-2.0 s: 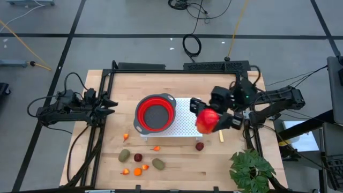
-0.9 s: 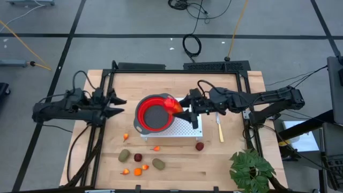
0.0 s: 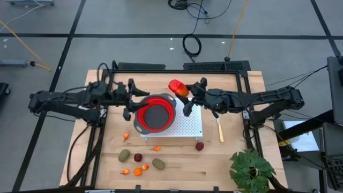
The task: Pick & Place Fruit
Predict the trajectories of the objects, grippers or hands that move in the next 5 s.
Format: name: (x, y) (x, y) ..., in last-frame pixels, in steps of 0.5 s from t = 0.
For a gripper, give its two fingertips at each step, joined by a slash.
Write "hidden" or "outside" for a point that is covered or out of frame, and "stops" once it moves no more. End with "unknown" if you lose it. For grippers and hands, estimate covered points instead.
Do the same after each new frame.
red-orange mango: (178, 88) (177, 94) (176, 97) (175, 98) (175, 99) (172, 99) (170, 101) (168, 100) (168, 99) (167, 97) (159, 95)
robot's left gripper: (151, 94)/(151, 103) (163, 91)/(164, 101) (164, 91)/(165, 101) (165, 91)/(165, 102) (171, 88)/(171, 104) (171, 86)/(170, 103) (171, 88)/(170, 103) (171, 92)/(170, 103) (171, 91)/(171, 102) (170, 89)/(171, 99) (158, 81)/(160, 90)
robot's right gripper: (177, 94)/(182, 86) (176, 100)/(180, 92) (175, 103)/(179, 95) (174, 105)/(178, 96) (173, 105)/(177, 95) (173, 105)/(176, 96) (169, 106)/(172, 98) (167, 107)/(170, 99) (167, 107)/(170, 98) (170, 110)/(174, 98) (181, 106)/(184, 97)

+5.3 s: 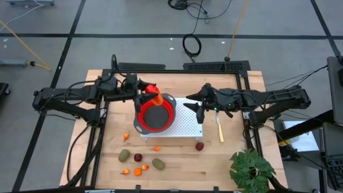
red-orange mango: (154, 95) (155, 100) (159, 103) (162, 107) (160, 108) (159, 109) (159, 111) (158, 113) stops
robot's left gripper: (157, 86)/(158, 94) (156, 91)/(159, 97) (162, 94)/(167, 98) (163, 97)/(168, 97) (160, 101)/(166, 100) (156, 101)/(162, 100) (156, 104)/(163, 103) (157, 106)/(164, 105) (155, 105)/(163, 104) (156, 106)/(163, 105) (157, 107)/(164, 107)
robot's right gripper: (185, 103)/(187, 97) (191, 100)/(192, 99) (205, 98)/(205, 98) (213, 101)/(213, 101) (216, 100)/(216, 100) stops

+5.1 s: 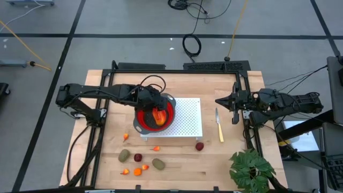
robot's left gripper: (157, 107)/(164, 107) (156, 107)/(166, 107) (160, 106)/(168, 105) (160, 109)/(163, 109) (151, 126)/(152, 127) (142, 147)/(142, 148) (132, 151)/(132, 151) (121, 151)/(121, 151) (120, 153)/(120, 153) (122, 158)/(123, 158) (120, 157)/(124, 158)
robot's right gripper: (216, 100)/(216, 100) (216, 100)/(216, 100) (216, 101)/(216, 100) (216, 101)/(216, 100) (216, 101)/(216, 101) (216, 101)/(216, 101) (223, 103)/(223, 103) (224, 110)/(224, 110) (223, 113)/(223, 113) (219, 115)/(219, 115) (223, 114)/(223, 114)

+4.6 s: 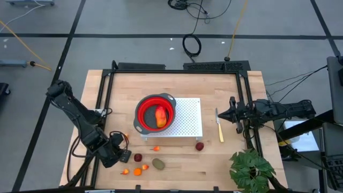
brown-green kiwi: hidden hidden hidden hidden hidden hidden hidden hidden (129, 151) (138, 147) (133, 145)
robot's left gripper: (122, 158)/(122, 159) (120, 156)/(125, 158) (117, 152)/(125, 155) (117, 150)/(126, 155) (117, 150)/(126, 155) (118, 153)/(127, 158) (119, 154)/(124, 157) (121, 154)/(126, 157) (127, 153)/(131, 156) (143, 149)/(144, 154) (141, 140)/(139, 151)
robot's right gripper: (219, 116)/(219, 116) (224, 113)/(224, 113) stops

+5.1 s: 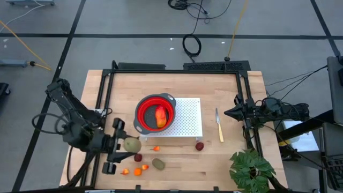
brown-green kiwi: (132, 145) (122, 159) (122, 145) (122, 131) (122, 117) (131, 101) (136, 97) (148, 95) (156, 95) (157, 99) (156, 106)
robot's left gripper: (139, 141)/(137, 153) (129, 156)/(129, 167) (125, 159)/(125, 171) (116, 135)/(112, 149) (133, 111)/(131, 121) (133, 99)/(138, 102) (140, 95)/(144, 99) (155, 97)/(159, 101) (156, 91)/(161, 94) (158, 102)/(163, 105) (152, 110)/(158, 112)

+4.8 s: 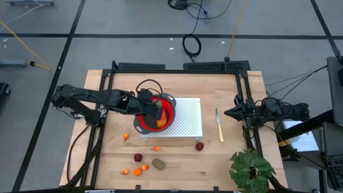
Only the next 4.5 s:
brown-green kiwi: (156, 105) (154, 107) hidden hidden hidden (150, 113) stops
robot's left gripper: (155, 107)/(160, 110) (152, 110)/(158, 112) (151, 111)/(157, 112) (152, 113)/(158, 115) (151, 113)/(160, 115) (149, 107)/(157, 109) (163, 119)/(166, 121) (160, 141)/(160, 141) (152, 164)/(152, 164) (155, 173)/(155, 173)

